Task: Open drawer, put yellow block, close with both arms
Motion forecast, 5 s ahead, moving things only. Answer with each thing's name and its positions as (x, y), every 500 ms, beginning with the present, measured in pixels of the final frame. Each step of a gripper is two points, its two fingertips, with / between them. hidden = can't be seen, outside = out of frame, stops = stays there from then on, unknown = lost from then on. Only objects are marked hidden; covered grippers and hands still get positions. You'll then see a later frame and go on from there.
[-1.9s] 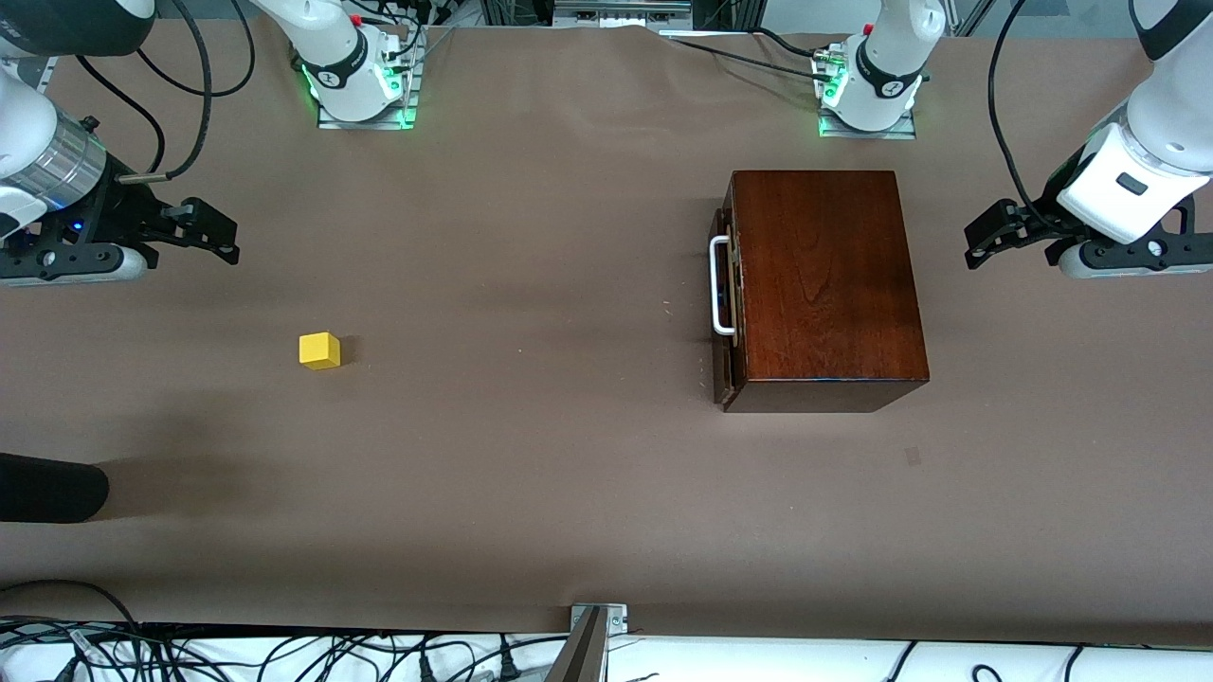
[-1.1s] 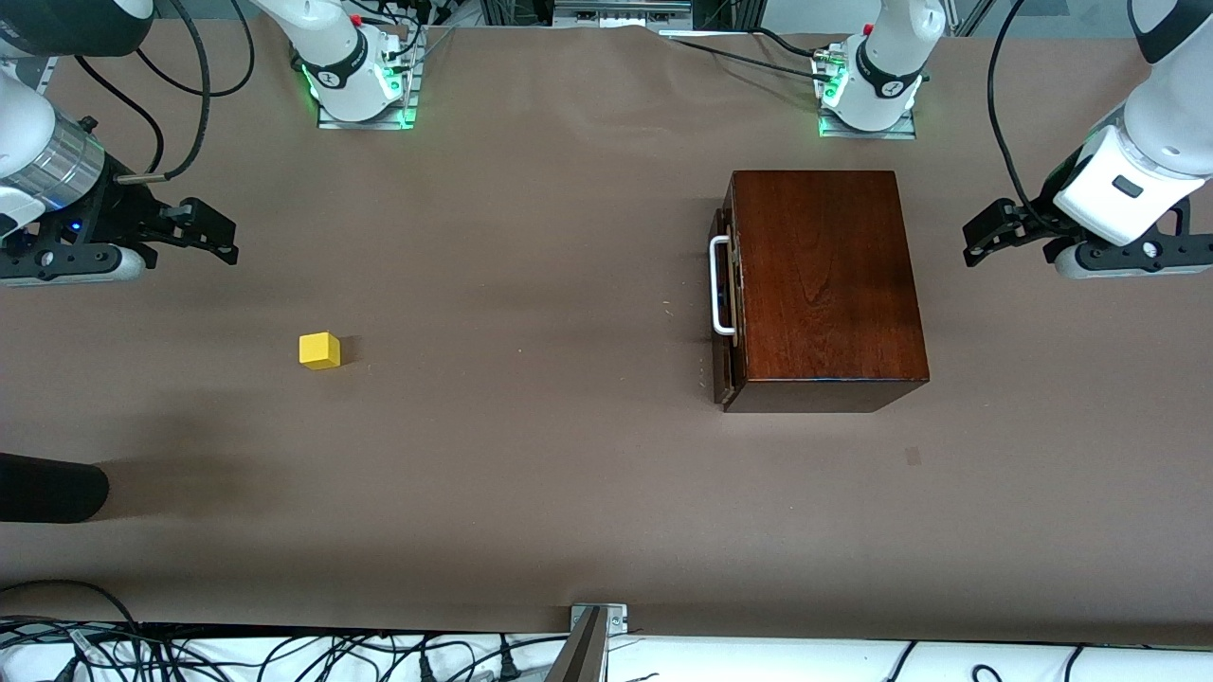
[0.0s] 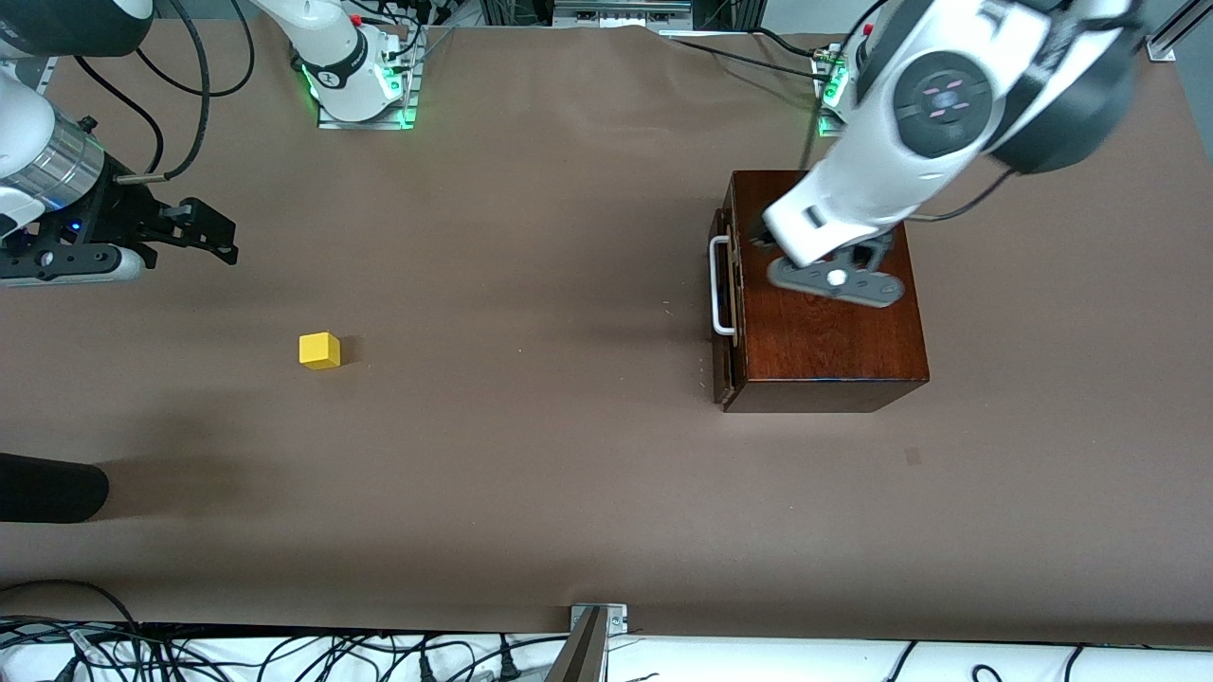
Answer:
wooden drawer with white handle: (809, 288) (809, 288) (809, 288) (809, 288) (809, 288) (807, 288) (786, 288) (758, 288) (744, 288) stops
robot's left gripper: (772, 242)/(840, 256) (679, 285)/(741, 295) (665, 277)/(721, 280) (672, 265)/(725, 264) (674, 272)/(726, 271) (664, 278)/(715, 276) (642, 281)/(693, 281) (606, 281)/(657, 282) (593, 285)/(646, 285) (646, 285)/(707, 279) (817, 282)/(891, 283)
robot's right gripper: (157, 261)/(231, 258) (157, 261)/(231, 258) (157, 260)/(231, 256) (159, 258)/(232, 255) (159, 258)/(232, 254) (159, 258)/(232, 254) (159, 258)/(232, 254) (157, 258)/(230, 255) (154, 258)/(228, 255) (159, 263)/(233, 260) (176, 285)/(246, 280)

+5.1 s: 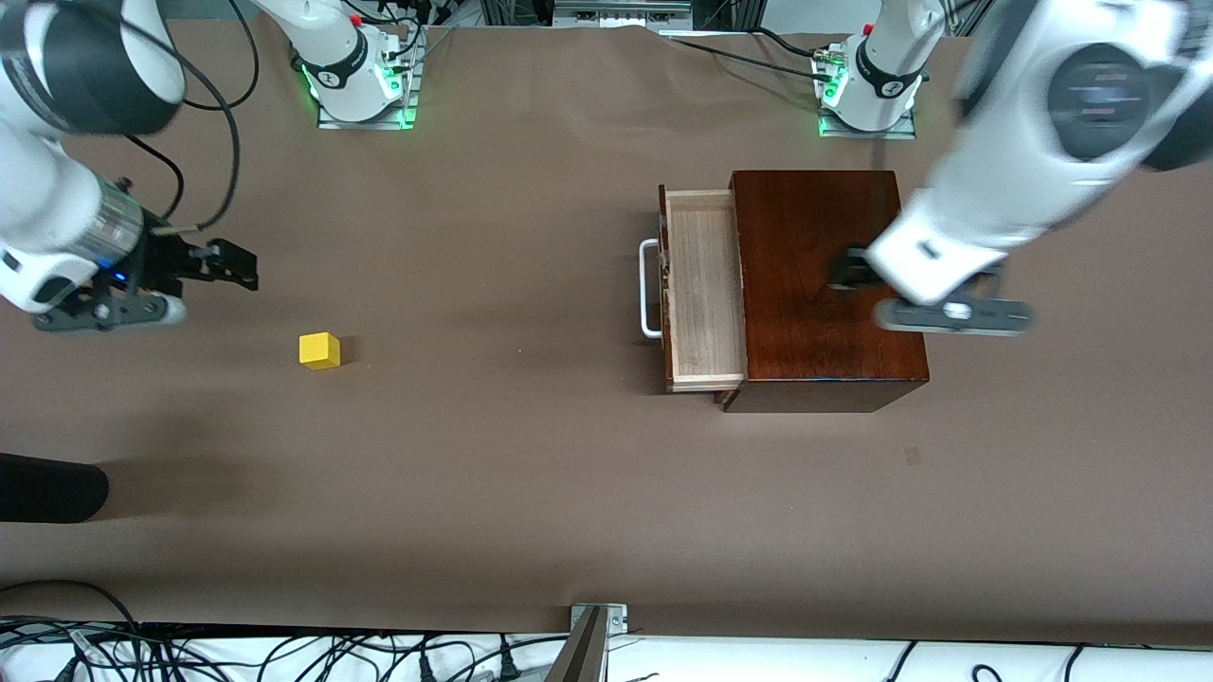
yellow block: (320, 350) (320, 350) (320, 350) (320, 356) (320, 367) (320, 377) (466, 334) (625, 247) (664, 236) (695, 231) (690, 243)
robot's left gripper: (852, 285)/(928, 289) (984, 271)/(1056, 269) (978, 259)/(1053, 264) stops
robot's right gripper: (185, 291)/(254, 285) (231, 331)/(293, 322) (273, 346)/(327, 339) (285, 353)/(334, 347) (300, 354)/(328, 351) (299, 378)/(330, 370) (435, 344)/(463, 321) (615, 261)/(628, 232) (699, 216)/(699, 189) (697, 243)/(692, 216) (693, 256)/(689, 229)

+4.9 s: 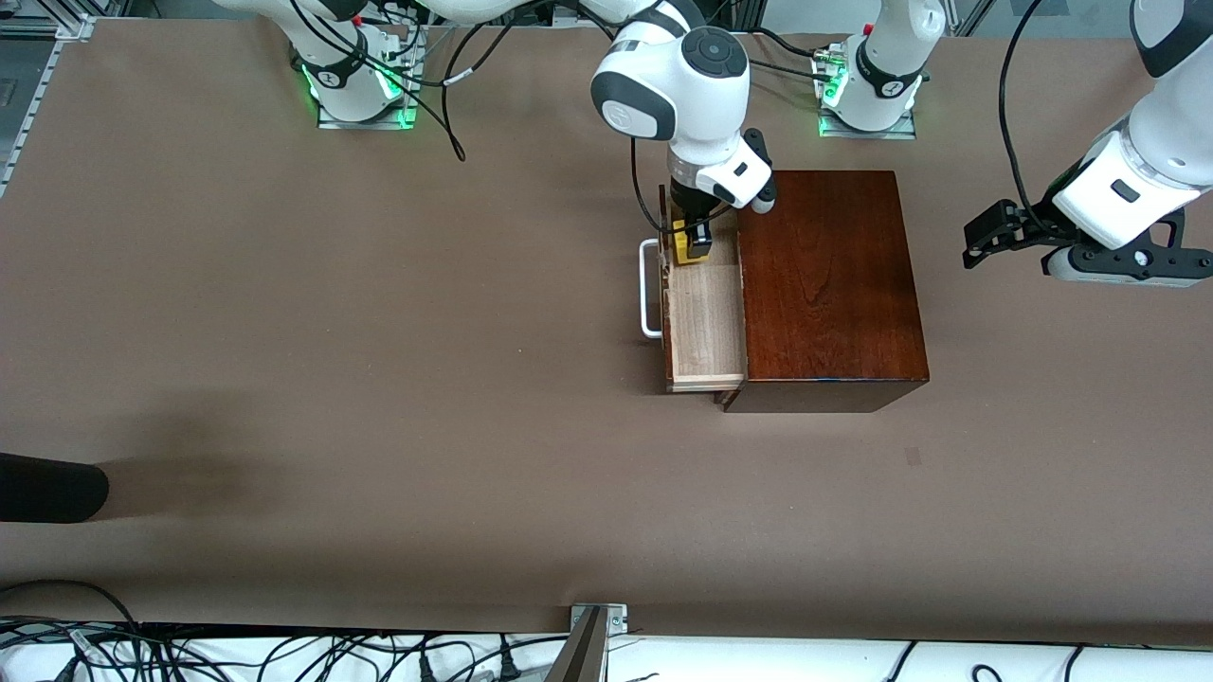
wooden drawer with white handle: (741, 288) (741, 288) (741, 288) (741, 288) (741, 288) (741, 288) (741, 288) (741, 288) (751, 288) (791, 288) (809, 288)
robot's left gripper: (973, 256)/(1048, 261) (973, 256)/(1048, 261) (960, 247)/(1034, 253) (953, 241)/(1027, 248) (924, 229)/(998, 241) (804, 194)/(861, 236) (671, 188)/(697, 245) (606, 233)/(604, 283) (648, 247)/(641, 298) (685, 244)/(681, 296) (717, 246)/(719, 301)
robot's right gripper: (693, 255)/(689, 228) (691, 262)/(687, 235) (691, 271)/(687, 245) (693, 285)/(687, 240) (620, 275)/(632, 220) (338, 342)/(399, 283) (203, 300)/(274, 261) (158, 272)/(229, 243) (159, 265)/(231, 248) (152, 258)/(224, 245) (149, 254)/(224, 240)

